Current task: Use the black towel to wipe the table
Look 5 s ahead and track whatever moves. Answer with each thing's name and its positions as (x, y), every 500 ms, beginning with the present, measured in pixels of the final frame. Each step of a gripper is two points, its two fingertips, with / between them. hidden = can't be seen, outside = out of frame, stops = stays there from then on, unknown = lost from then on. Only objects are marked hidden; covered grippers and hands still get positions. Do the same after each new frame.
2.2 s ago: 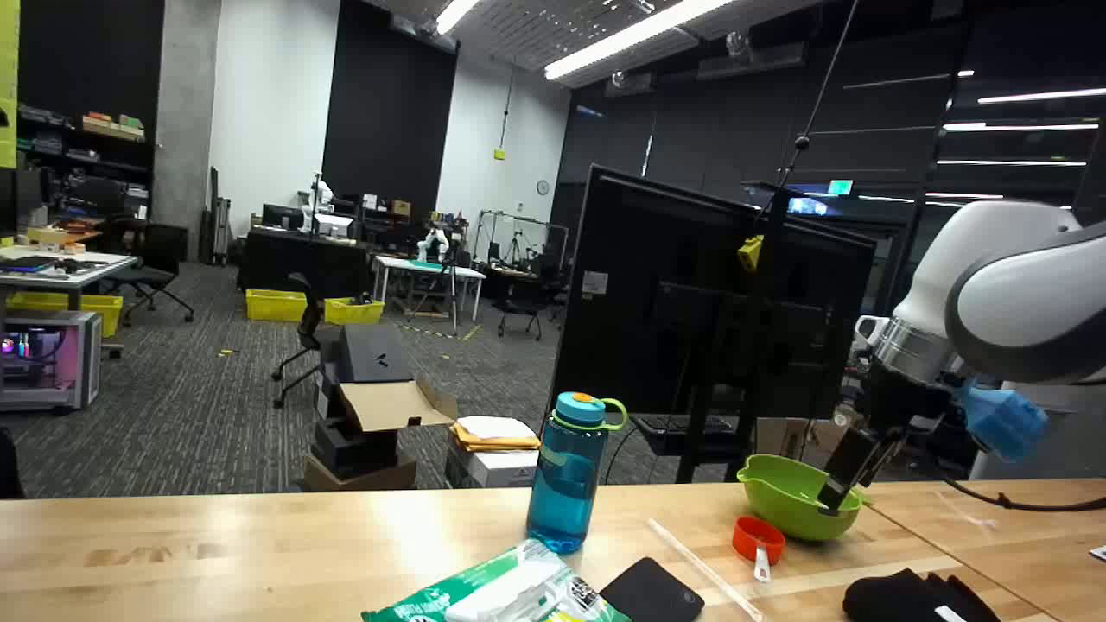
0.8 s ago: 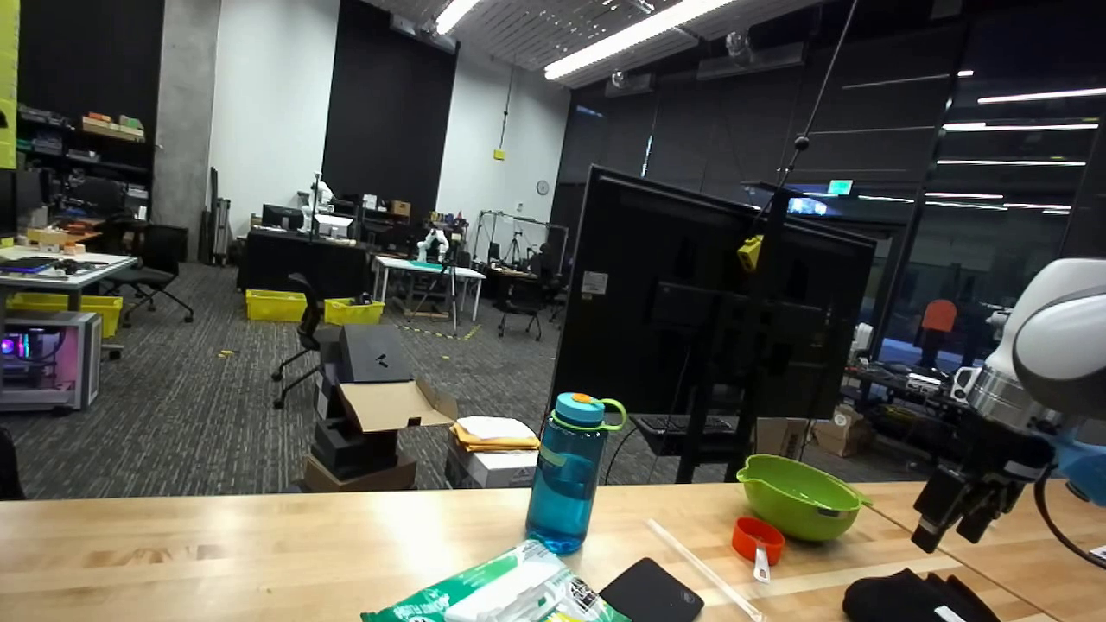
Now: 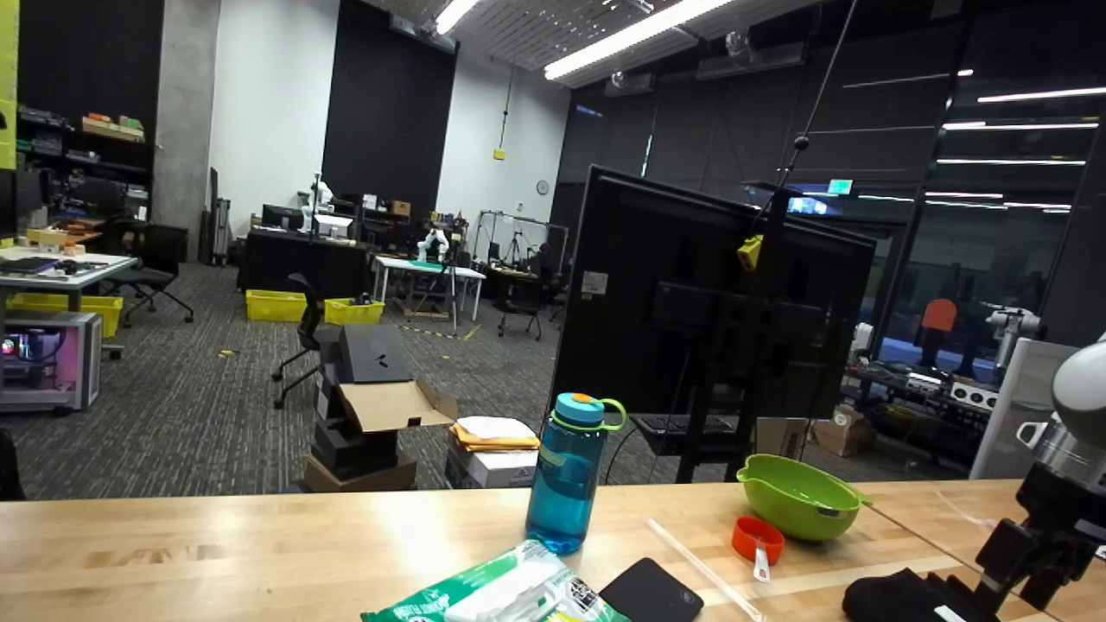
black towel: (921, 610) (921, 610) (921, 610) (913, 607) (904, 605) (876, 599) (834, 594) (817, 595) (825, 601) (837, 610) (800, 616)
gripper: (1027, 603)/(985, 606) (1019, 611)/outside outside outside outside outside outside outside outside outside outside

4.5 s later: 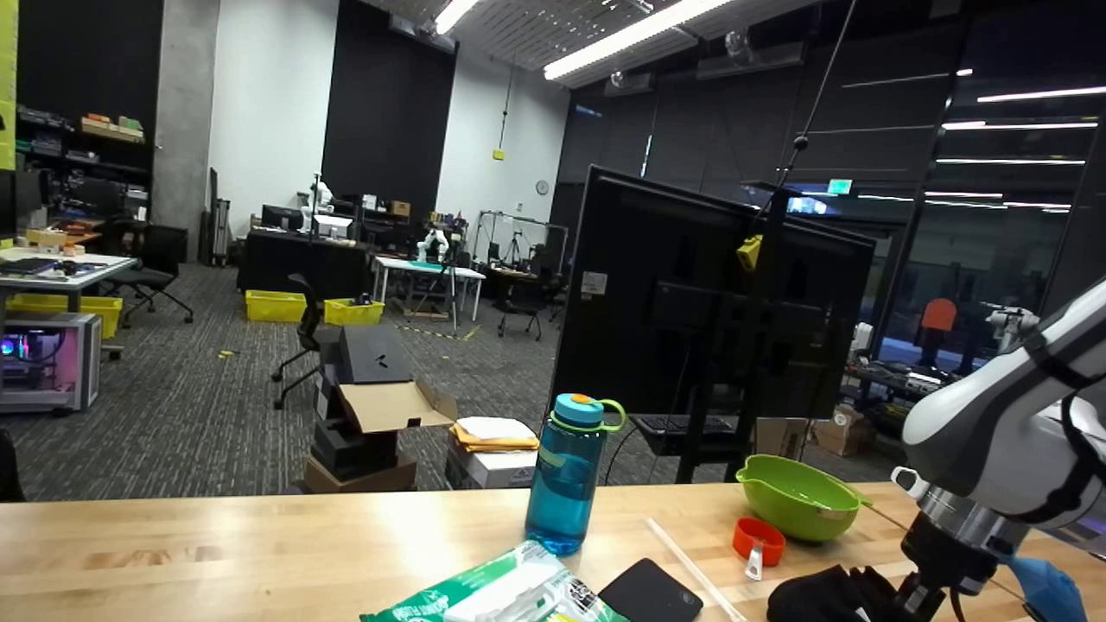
black towel: (840, 610) (803, 615) (765, 620) (741, 620) (761, 620) (801, 620) (865, 620) (896, 620) (906, 620) (915, 617) (873, 609)

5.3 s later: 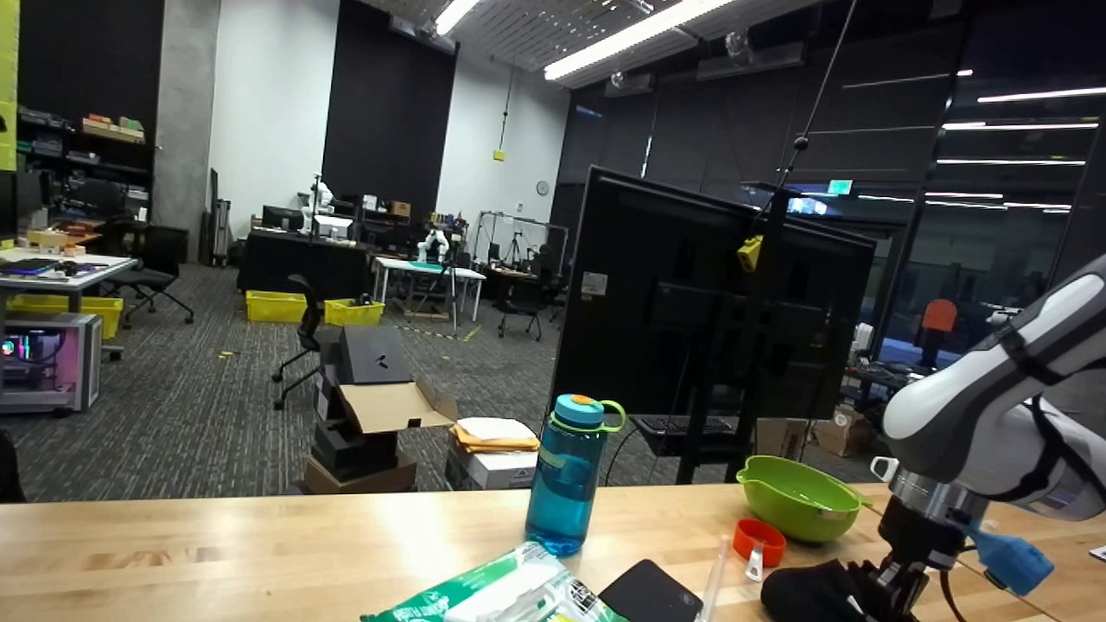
black towel: (835, 603) (793, 609) (769, 616) (758, 620) (794, 620) (830, 620) (894, 620) (937, 620) (952, 620) (943, 620) (933, 619)
gripper: outside outside outside outside outside outside outside outside outside outside (969, 608)/(956, 618)

